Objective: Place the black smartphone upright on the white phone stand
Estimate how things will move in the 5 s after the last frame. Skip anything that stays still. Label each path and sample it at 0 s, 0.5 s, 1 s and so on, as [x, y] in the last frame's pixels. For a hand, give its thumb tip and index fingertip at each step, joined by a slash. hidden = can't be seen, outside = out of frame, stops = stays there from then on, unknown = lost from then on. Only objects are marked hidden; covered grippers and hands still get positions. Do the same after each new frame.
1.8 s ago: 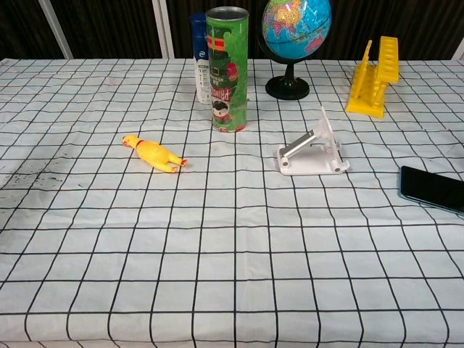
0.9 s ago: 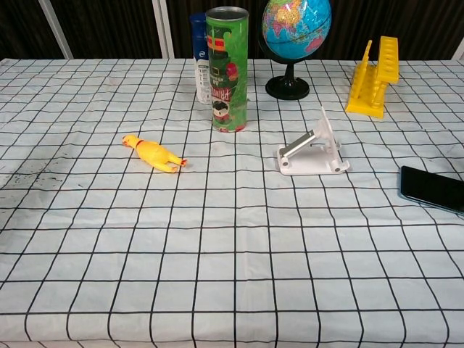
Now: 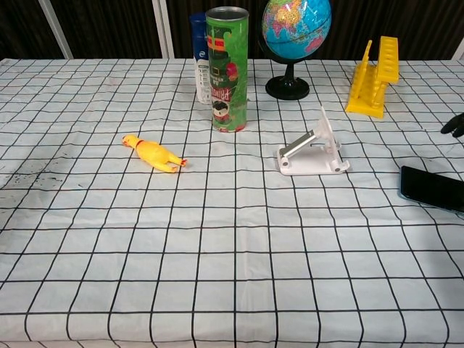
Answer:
black smartphone: [444, 193] [444, 193] [444, 193] [444, 193] [444, 193] [444, 191] [444, 189] [445, 186] [448, 178] [449, 142] [410, 104]
black five-fingered robot hand: [463, 190]/[442, 131] [459, 209]/[440, 151] [452, 216]/[438, 161] [452, 219]/[442, 170] [450, 218]/[442, 174] [445, 212]/[438, 173] [443, 208]/[437, 172] [444, 204]/[438, 170] [447, 198]/[442, 163] [453, 164]/[447, 131] [409, 116]/[402, 84]

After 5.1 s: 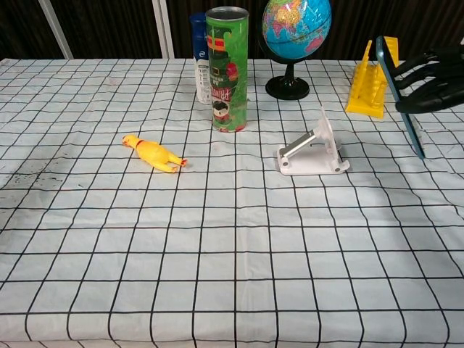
black smartphone: [400, 97] [361, 75] [336, 65] [329, 77] [323, 94] [322, 99] [321, 103] [322, 109] [321, 113] [321, 116] [320, 117]
white phone stand: [314, 149] [314, 149] [314, 149] [313, 149] [307, 149] stops
black five-fingered robot hand: [397, 107]/[390, 75] [360, 85]/[352, 62] [335, 75]/[326, 59] [328, 86]/[321, 72] [321, 102]/[315, 88] [320, 107]/[315, 91] [320, 112]/[315, 95] [320, 118]/[316, 91] [318, 123]/[315, 94] [319, 129]/[316, 97] [320, 132]/[320, 96]

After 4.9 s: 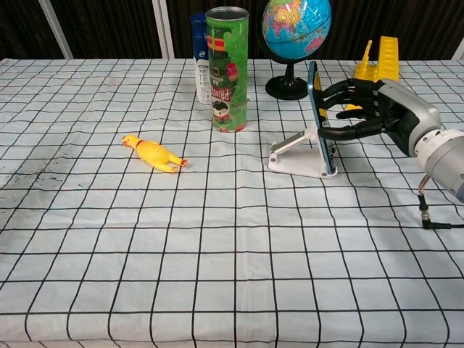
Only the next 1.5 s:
black five-fingered robot hand: [319, 132]/[318, 97] [322, 132]/[326, 91] [332, 132]/[352, 89] [403, 108]/[424, 63]

